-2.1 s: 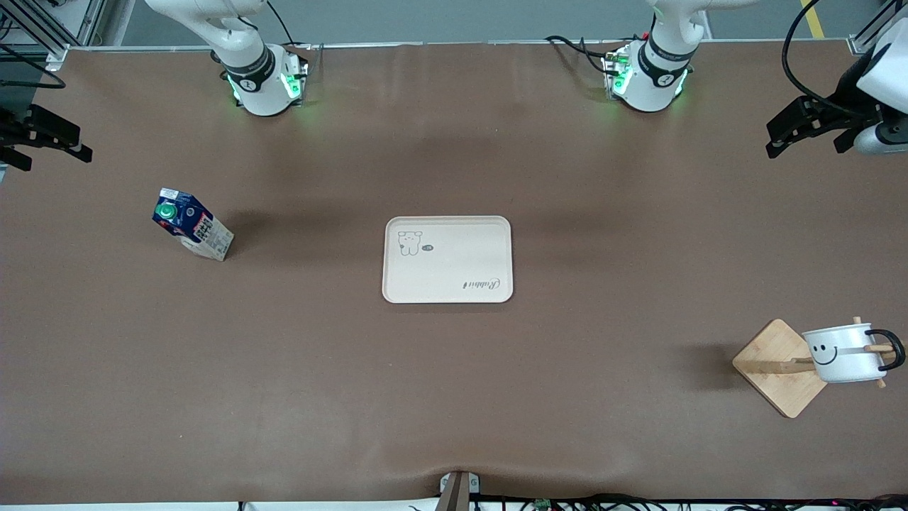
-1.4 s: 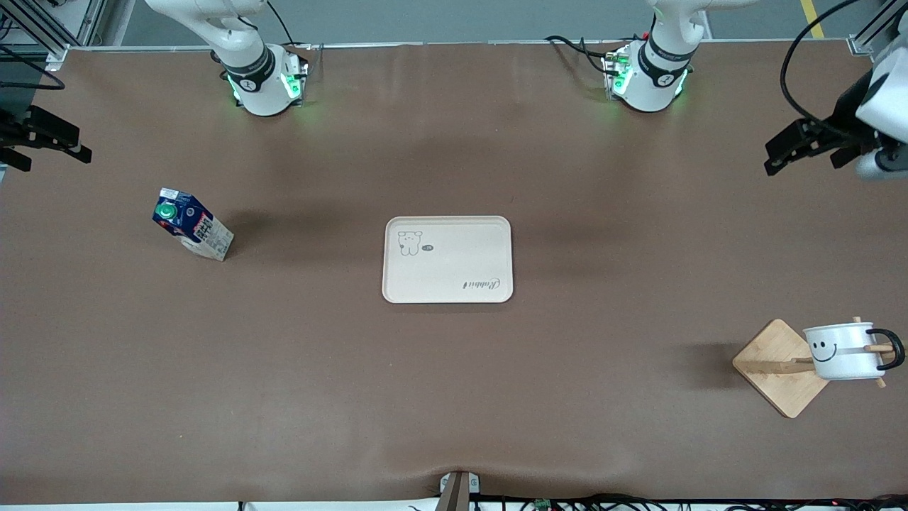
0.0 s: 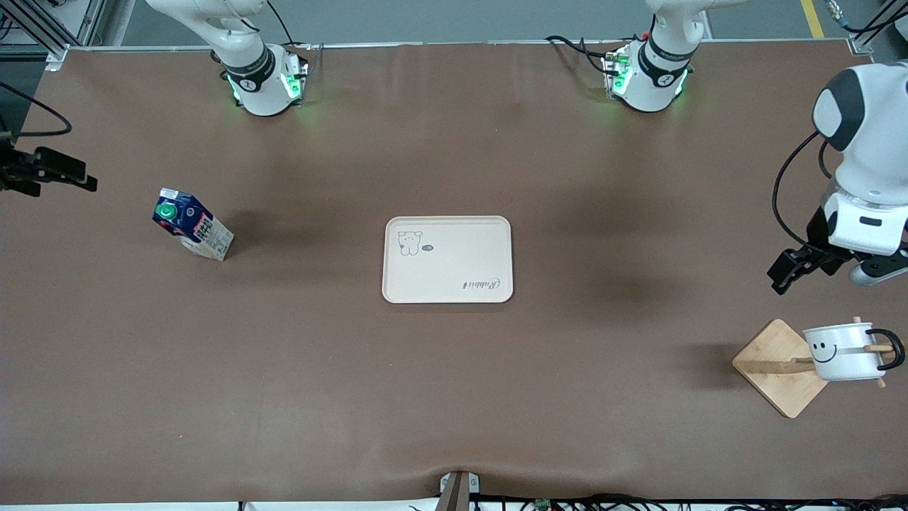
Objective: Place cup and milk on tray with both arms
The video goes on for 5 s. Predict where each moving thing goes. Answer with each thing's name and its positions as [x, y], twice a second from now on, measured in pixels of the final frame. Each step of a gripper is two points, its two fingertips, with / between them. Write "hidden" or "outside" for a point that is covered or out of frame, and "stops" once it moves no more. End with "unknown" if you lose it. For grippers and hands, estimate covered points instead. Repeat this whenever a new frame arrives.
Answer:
white smiley cup: [848, 353] [848, 353] [848, 353] [848, 353] [848, 353] [849, 354] [850, 357] [850, 361] [845, 360] [817, 343] [775, 320]
robot's left gripper: [779, 291]/[824, 273] [775, 308]/[815, 289] [772, 323]/[814, 306] [786, 332]/[833, 317] [794, 342]/[840, 326] [790, 353]/[832, 339] [803, 353]/[817, 349] [808, 354]/[813, 352] [803, 353]/[809, 352] [795, 335]/[801, 334] [758, 310]/[764, 309]
robot's right gripper: [43, 190]/[95, 186] [69, 222]/[114, 221] [84, 228]/[126, 228] stops

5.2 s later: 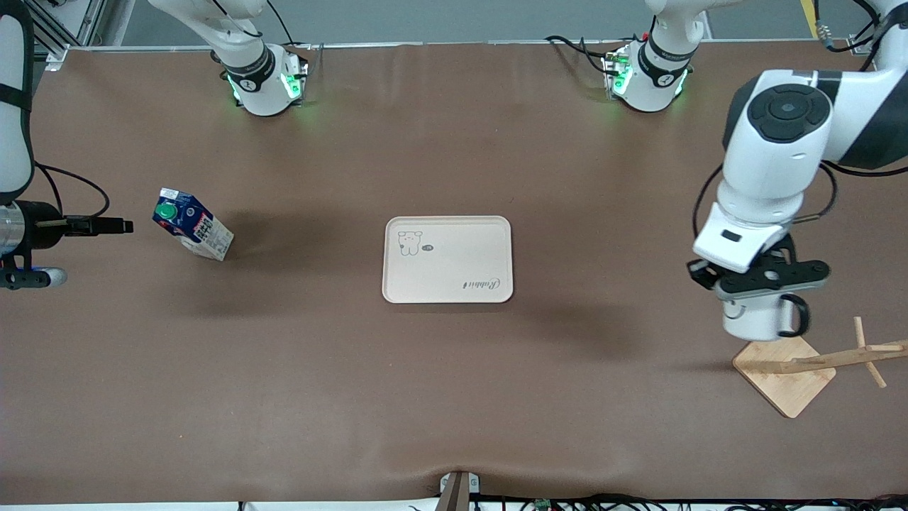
blue and white milk carton: [193, 224] [193, 224] [193, 224] [193, 224] [193, 224] [193, 224] [193, 224] [193, 223] [196, 224] [276, 236] [337, 238]
white smiley cup: [759, 311] [666, 280] [573, 249] [504, 226] hidden hidden hidden hidden [492, 229] stops
robot's left gripper: [719, 294]/[725, 293] [602, 261]/[607, 261] [507, 232]/[512, 232] [473, 221]/[477, 220] [467, 219]/[471, 218] [468, 219]/[472, 218] [462, 220]/[480, 217] [452, 222]/[490, 217] [501, 232]/[545, 227] [607, 256]/[659, 251] [720, 261]/[777, 253]
robot's right gripper: [90, 226]/[132, 226] [98, 226]/[140, 227] [114, 229]/[155, 230] [137, 219]/[176, 221] [149, 209]/[189, 217] [146, 207]/[187, 217] [158, 203]/[197, 213] [167, 202]/[198, 211] [162, 199]/[193, 207] [247, 211]/[283, 215] [341, 213]/[373, 221]

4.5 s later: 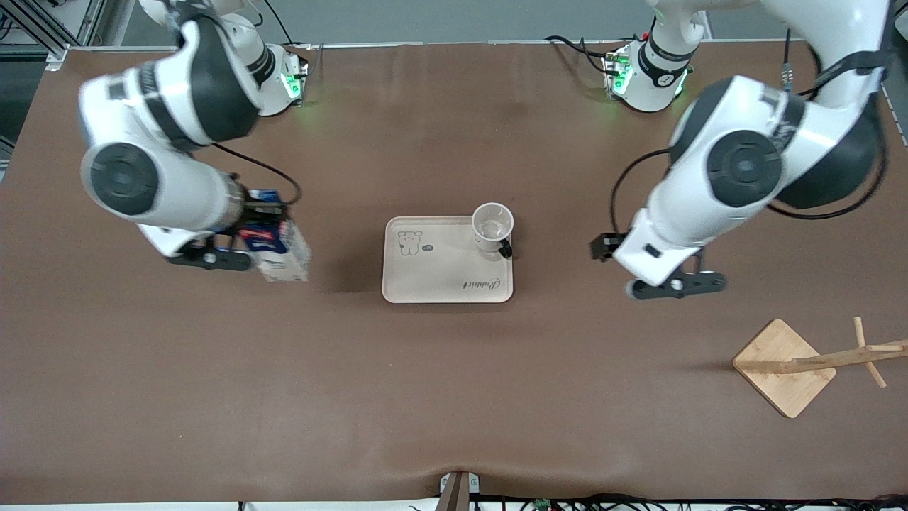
blue and white milk carton: [272, 236] [333, 238] [394, 241] [408, 241] stops
robot's left gripper: [602, 255]/[653, 250] [716, 262]/[772, 254] [773, 252]/[835, 247] [784, 244]/[847, 238] [788, 234]/[853, 227] stops
robot's right gripper: [239, 211]/[275, 214] [337, 212]/[369, 221] [387, 224]/[417, 231] [393, 224]/[422, 231] [399, 220]/[431, 226] [397, 225]/[437, 233] [389, 232]/[431, 242] [338, 240]/[383, 254] [222, 211]/[264, 234] [66, 207]/[119, 214] [25, 174]/[81, 177]

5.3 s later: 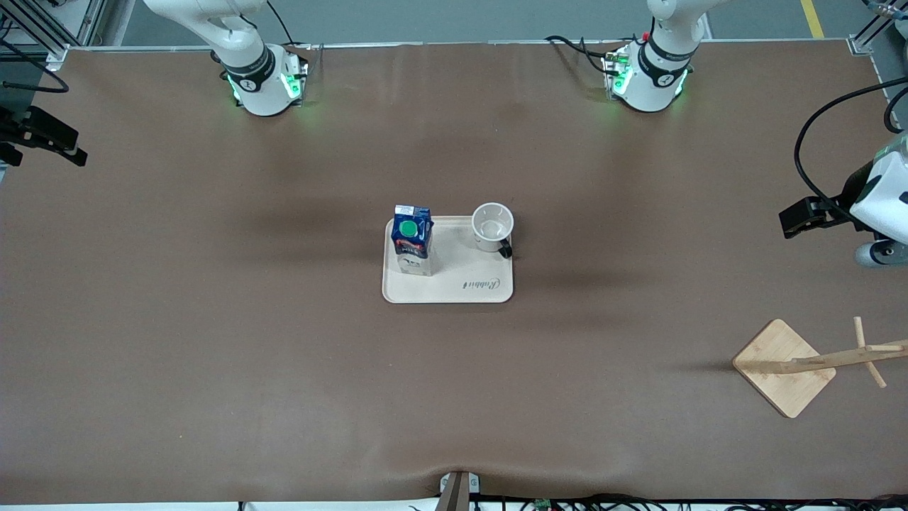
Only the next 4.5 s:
robot's left gripper: [788, 233]/[852, 226] [787, 232]/[851, 225] [786, 232]/[851, 225] [785, 232]/[850, 225] [783, 231]/[847, 225] [788, 230]/[853, 224] [782, 211]/[847, 204] [765, 183]/[829, 177] [752, 169]/[815, 165] [775, 171]/[838, 166]

